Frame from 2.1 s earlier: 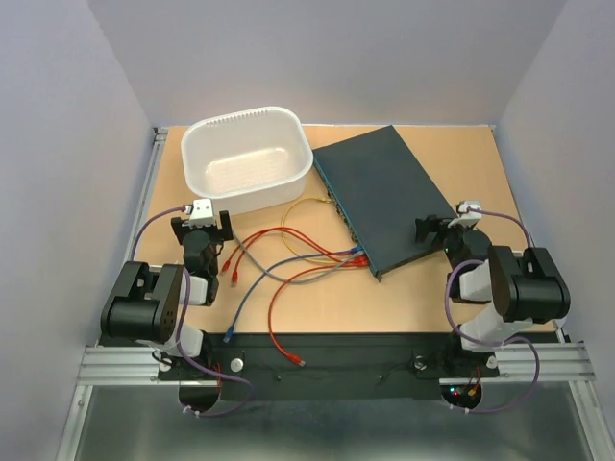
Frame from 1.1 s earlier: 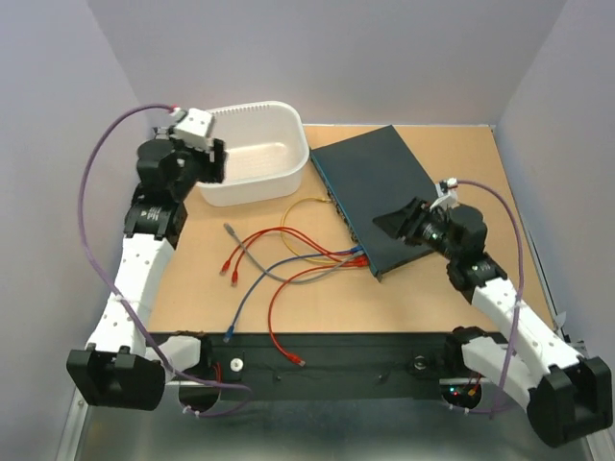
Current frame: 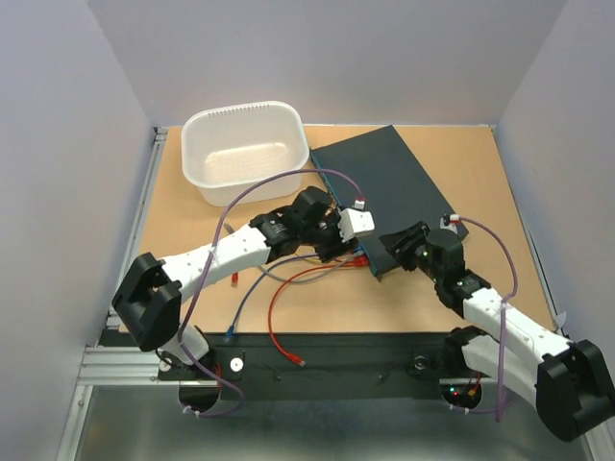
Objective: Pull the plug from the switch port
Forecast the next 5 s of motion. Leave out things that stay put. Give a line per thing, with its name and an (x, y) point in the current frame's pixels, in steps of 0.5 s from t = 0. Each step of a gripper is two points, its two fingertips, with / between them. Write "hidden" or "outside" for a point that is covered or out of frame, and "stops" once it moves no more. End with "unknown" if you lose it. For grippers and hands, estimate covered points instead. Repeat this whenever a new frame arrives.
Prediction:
dark network switch: (387, 199) (387, 199) (388, 197) (394, 183) (394, 183) (396, 183) (398, 182) (400, 181) (403, 181) stops
red network cable: (302, 300) (302, 300) (307, 300) (340, 300) (342, 300) (347, 301) (353, 301) (361, 302) (371, 302) (380, 303) (380, 303)
red network cable: (290, 250) (290, 250) (293, 250) (311, 251) (312, 251) (316, 252) (322, 254) (327, 256) (334, 259) (342, 263) (342, 263)
red network cable: (286, 249) (286, 249) (289, 249) (309, 251) (310, 251) (314, 252) (320, 253) (325, 255) (333, 258) (342, 262) (342, 262)
blue network cable: (283, 282) (283, 282) (287, 283) (316, 284) (319, 285) (323, 285) (329, 287) (336, 289) (348, 292) (358, 295) (358, 295)
grey network cable: (289, 261) (289, 261) (293, 262) (314, 265) (315, 265) (319, 266) (324, 268) (328, 269) (336, 271) (344, 275) (344, 275)
yellow network cable: (310, 233) (310, 233) (313, 233) (330, 231) (330, 232) (334, 232) (339, 233) (343, 234) (350, 236) (356, 238) (356, 238)
robot's left gripper: (342, 235)/(347, 253) (347, 179)/(357, 193) (349, 173)/(359, 185) (351, 177)/(360, 190) (356, 178)/(365, 190) (358, 180)/(367, 192) (367, 180)/(376, 192) (368, 180)/(377, 194) (359, 176)/(362, 202) (369, 172)/(369, 198) (370, 179)/(370, 203)
robot's right gripper: (380, 238)/(385, 246) (359, 275)/(363, 284) (367, 269)/(370, 278) (391, 251)/(393, 260) (387, 249)/(387, 256) (392, 246)/(394, 253) (401, 245)/(401, 249) (404, 239)/(406, 248) (413, 238)/(415, 247) (427, 236)/(428, 250) (422, 245)/(423, 252)

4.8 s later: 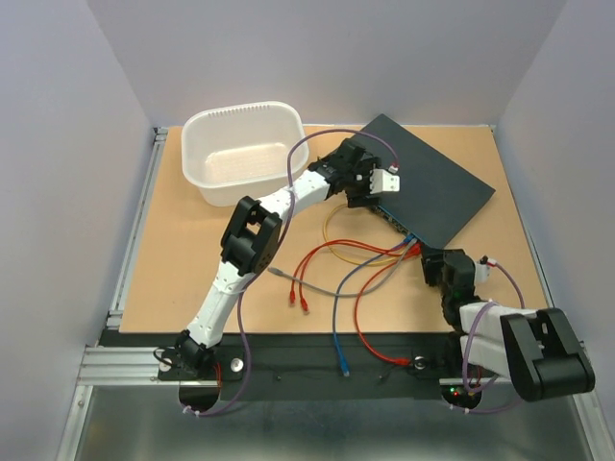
red network cable: (380, 303) (380, 303) (380, 303) (380, 303) (379, 303) (378, 304) (380, 310) (387, 304) (387, 303) (387, 289) (366, 213)
grey network cable: (344, 275) (344, 275) (344, 275) (344, 275) (344, 275) (344, 276) (346, 281) (353, 291) (357, 299) (361, 297) (364, 286)
robot's left gripper: (369, 178)/(369, 203) (370, 180)/(371, 204) (372, 181)/(373, 205) (373, 181)/(373, 205) (388, 192)/(385, 218) (391, 194)/(390, 220) (391, 185)/(394, 212) (425, 229)/(422, 261) (413, 252)/(413, 271) (420, 256)/(420, 256) (418, 170)/(418, 170)
robot's right gripper: (423, 248)/(424, 257) (424, 246)/(425, 250) (423, 246)/(424, 249) (424, 247)/(424, 247) (423, 247)/(423, 247) (417, 245)/(417, 245) (430, 250)/(430, 250) (439, 234)/(439, 234) (441, 232)/(441, 232) (439, 221)/(454, 240) (453, 200)/(469, 220)

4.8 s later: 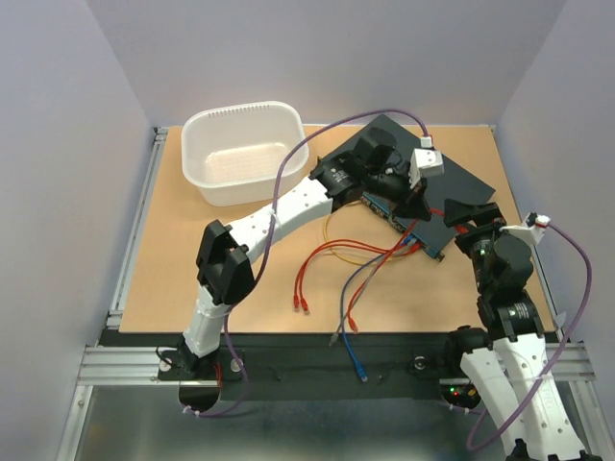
red network cable: (400, 255) (315, 149) (240, 56) (250, 142) (243, 171) stops
grey network cable: (369, 286) (357, 285) (345, 284) stops
robot's left gripper: (430, 214)/(430, 214) (372, 70)/(372, 70) outside (221, 136)/(236, 145) (209, 59)/(243, 79) (346, 145)/(363, 168) (383, 140)/(399, 165) (374, 170)/(390, 191) (376, 170)/(391, 191) (380, 172)/(395, 193) (381, 172)/(396, 193)
robot's right gripper: (449, 202)/(464, 223) (449, 199)/(467, 217) (438, 208)/(458, 224) (432, 215)/(452, 231) (418, 232)/(436, 251) (412, 247)/(422, 263) (410, 242)/(417, 255) (413, 241)/(418, 251) (421, 247)/(424, 255) (423, 252)/(424, 257) (422, 246)/(423, 251)

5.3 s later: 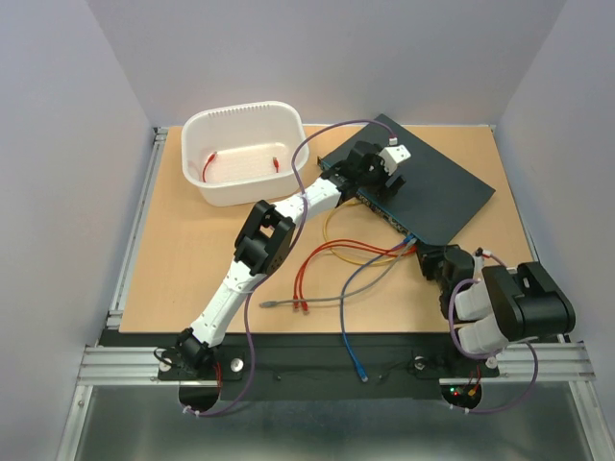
robot's left gripper: (381, 171)/(397, 192) (383, 173)/(398, 193) (385, 175)/(398, 197) (387, 184)/(383, 212) (384, 191)/(383, 213) stops

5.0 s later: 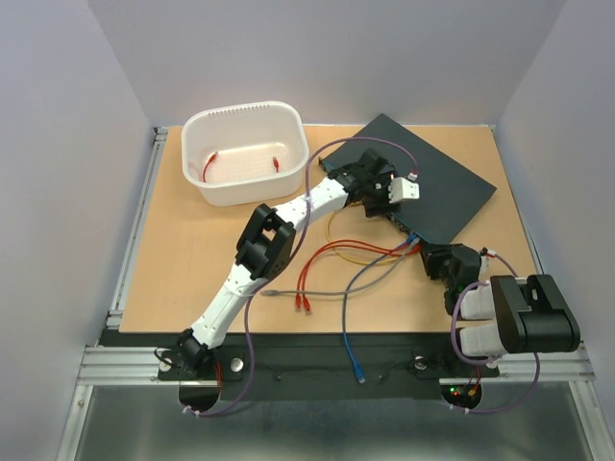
red network cable: (347, 265) (350, 266) (352, 267) (357, 268) (356, 269) (356, 270) (359, 278) (381, 279) (417, 263) (430, 253) (431, 151)
red network cable: (345, 263) (348, 264) (350, 264) (355, 265) (355, 265) (356, 266) (358, 266) (360, 267) stops
blue network cable: (365, 300) (374, 302) (377, 302) (381, 303) (382, 303) (382, 303) (388, 304) (393, 305) stops
grey network cable: (346, 279) (349, 277) (352, 277) (357, 277) (357, 277) (357, 277) (359, 275) (361, 275) (359, 270) stops
yellow network cable: (358, 238) (361, 238) (364, 238) (369, 239) stops
robot's left gripper: (383, 193)/(384, 212) (385, 192)/(386, 212) (390, 193)/(391, 212) (392, 193)/(393, 212) (406, 193)/(401, 222) (413, 199)/(410, 222) (415, 199)/(413, 222) (407, 186)/(409, 211) (455, 201)/(451, 237) (430, 247)/(430, 250) (411, 130)/(411, 131)
robot's right gripper: (422, 244)/(423, 250) (424, 243)/(424, 246) (430, 240)/(431, 243) (434, 240)/(434, 240) (430, 241)/(430, 241) (428, 243)/(428, 243) (435, 251)/(436, 251) (465, 246)/(465, 246) (486, 202)/(486, 202) (492, 198)/(493, 199) (481, 187)/(502, 208)

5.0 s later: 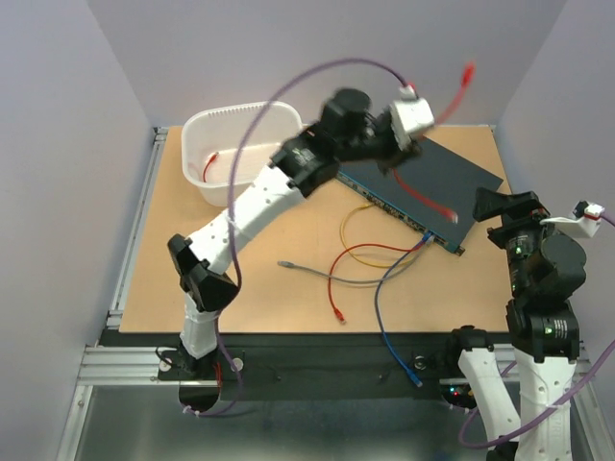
red network cable: (431, 151) (227, 87) (250, 145) (244, 139) (239, 150) (235, 158) stops
robot's left gripper: (421, 151)/(421, 151) (223, 51)/(223, 52) (246, 158)/(249, 160) (223, 89)/(250, 111) (359, 147)/(371, 173) (384, 222)/(387, 247) (384, 167)/(396, 192) stops
robot's right gripper: (481, 187)/(503, 208) (460, 201)/(481, 220) (447, 212)/(467, 233) (436, 223)/(456, 243) (425, 240)/(440, 260) (427, 243)/(440, 262) (424, 230)/(437, 247) (427, 232)/(439, 247) (431, 237)/(439, 248) (432, 242)/(438, 250) (431, 236)/(434, 241)

